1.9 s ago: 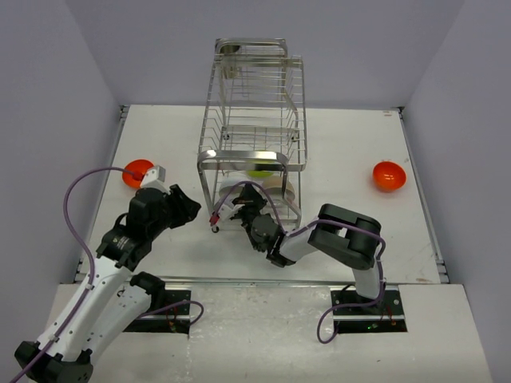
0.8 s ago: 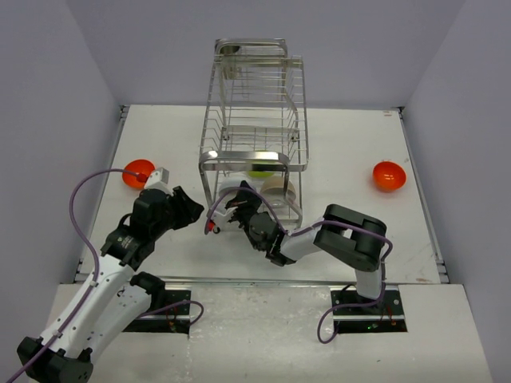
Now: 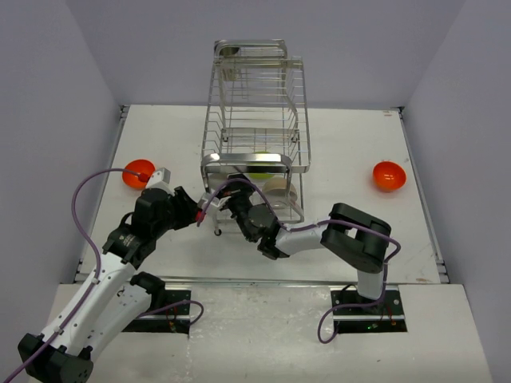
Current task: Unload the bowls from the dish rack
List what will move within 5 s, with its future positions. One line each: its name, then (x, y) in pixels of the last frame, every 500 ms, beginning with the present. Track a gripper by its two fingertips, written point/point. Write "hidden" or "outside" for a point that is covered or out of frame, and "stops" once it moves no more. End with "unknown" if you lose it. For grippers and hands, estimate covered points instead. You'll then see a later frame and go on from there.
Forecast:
white bowl: (237, 186) (236, 191) (233, 199) (238, 217) (253, 230) (285, 221) (323, 204) (335, 201) (329, 207) (326, 198) (369, 163)
robot's left gripper: (192, 211)/(203, 207) (193, 210)/(204, 206) (190, 204)/(201, 200) (185, 205)/(196, 201) (189, 206)/(199, 203) (199, 208)/(208, 206) (209, 206)/(217, 205) (226, 213)/(234, 213) stops
robot's right gripper: (233, 166)/(233, 166) (245, 172)/(245, 172) (243, 189)/(243, 189) (251, 208)/(251, 208) (274, 221)/(274, 221) (308, 211)/(308, 211) (346, 198)/(347, 198) (360, 196)/(361, 196) (353, 200)/(353, 200) (350, 187)/(351, 187) (403, 162)/(404, 162)

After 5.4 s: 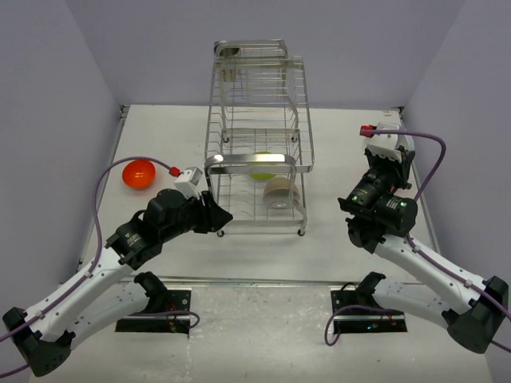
white bowl: (389, 146) (396, 143) (390, 142) (381, 144) (362, 159) (350, 171) stops
robot's left gripper: (222, 215)/(231, 215) (221, 215)/(230, 216) (222, 216)/(231, 216) (222, 218)/(231, 219) (222, 220)/(231, 221) (222, 221)/(231, 221) (222, 221)/(231, 222) (222, 221)/(232, 222) (222, 222)/(232, 223) (219, 221)/(231, 222) (213, 222)/(225, 224)
robot's right gripper: (413, 150)/(414, 150) (421, 147)/(421, 147) (425, 147)/(425, 147) (400, 151)/(400, 152) (381, 168)/(382, 169) (370, 178)/(370, 179) (370, 179)/(370, 179) (369, 175)/(369, 175) (368, 179)/(368, 179) (365, 183)/(372, 186) (359, 162)/(373, 169)

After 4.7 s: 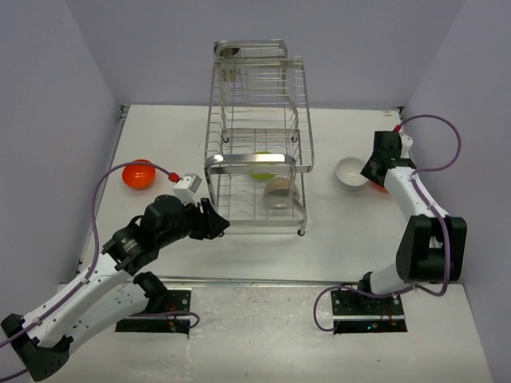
robot's left gripper: (217, 221)/(228, 222) (215, 223)/(226, 226) (223, 225)/(232, 226) (213, 220)/(222, 220) (222, 219)/(230, 224) (235, 253)/(238, 261) (245, 262)/(250, 268) (248, 249)/(256, 254) (263, 240)/(271, 247) (255, 219)/(265, 226) (252, 201)/(266, 210)
robot's right gripper: (369, 174)/(377, 179) (343, 172)/(357, 177) (314, 185)/(322, 188) (312, 195)/(320, 198) (313, 195)/(322, 198) (313, 200)/(322, 203) (314, 202)/(323, 205) (317, 204)/(327, 206) (318, 208)/(328, 210) (320, 207)/(330, 210) (321, 208)/(332, 211)

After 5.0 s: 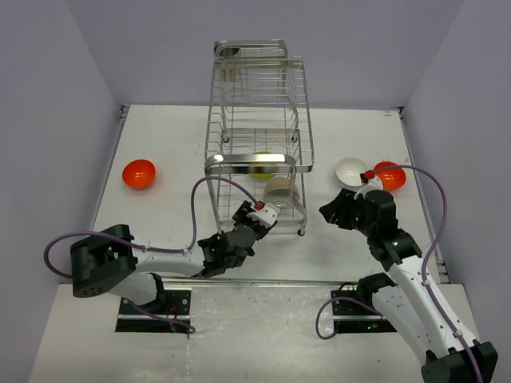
robot's left gripper: (252, 201)/(266, 210) (253, 194)/(267, 203) (255, 193)/(268, 201) (256, 189)/(269, 196) (261, 182)/(274, 189) (261, 178)/(273, 185) (267, 183)/(269, 184) (261, 187)/(261, 187) (256, 190)/(256, 190) (265, 188)/(265, 188) (272, 185)/(272, 185)
robot's right gripper: (321, 208)/(332, 211) (324, 204)/(336, 206) (325, 205)/(337, 207) (326, 203)/(338, 205) (326, 203)/(338, 205) (326, 201)/(338, 204) stops

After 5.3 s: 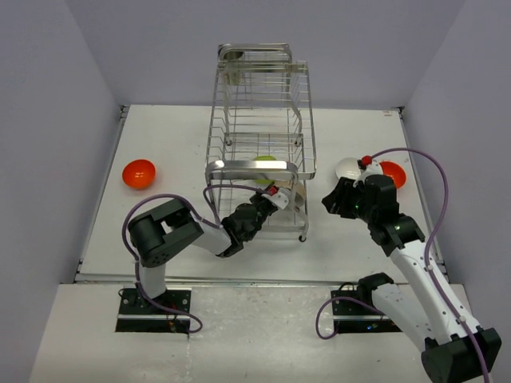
beige bowl: (288, 195) (291, 192) (291, 195) (280, 193) (265, 193) (266, 229) (253, 264) (222, 241) (199, 222) (193, 216) (174, 199)
robot's left gripper: (276, 182)/(276, 182) (280, 176)/(280, 176) (277, 183)/(277, 183) (268, 183)/(268, 183) (245, 181)/(245, 181) (243, 214)/(243, 214) (238, 265)/(238, 265) (205, 239)/(205, 239) (186, 227)/(186, 227) (172, 222)/(172, 222) (150, 203)/(150, 203)
robot's right gripper: (324, 199)/(336, 201) (323, 200)/(335, 201) (323, 199)/(335, 200) (323, 198)/(335, 199) (326, 196)/(338, 197) (329, 195)/(341, 196) (330, 196)/(342, 196) (319, 200)/(330, 202) (321, 176)/(333, 179) stops

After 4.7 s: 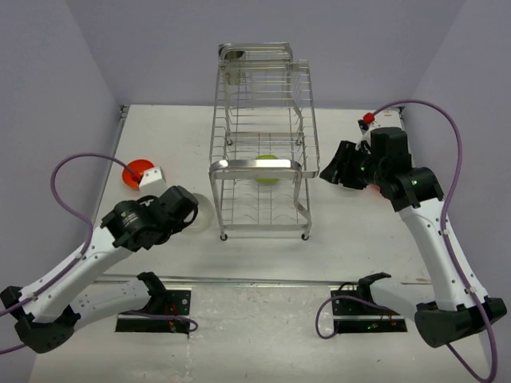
beige bowl: (192, 214) (166, 193) (146, 197) (136, 205) (131, 210) (130, 211) (129, 211) (129, 211) (129, 211) hidden hidden
robot's left gripper: (174, 219)/(174, 219) (150, 197)/(150, 197) (128, 210)/(128, 210) (122, 219)/(122, 219) (118, 223)/(120, 221) (112, 223)/(120, 213) (116, 185)/(126, 177) (193, 157)/(200, 153) (219, 154)/(227, 149) (240, 154)/(247, 149) (244, 158)/(253, 153)
robot's right gripper: (322, 174)/(335, 177) (322, 178)/(335, 180) (320, 184)/(332, 186) (318, 184)/(330, 186) (318, 183)/(330, 186) (318, 184)/(330, 186) (315, 182)/(327, 184) (303, 161)/(317, 170) (290, 152)/(304, 164) (282, 154)/(296, 166) (277, 154)/(292, 166)

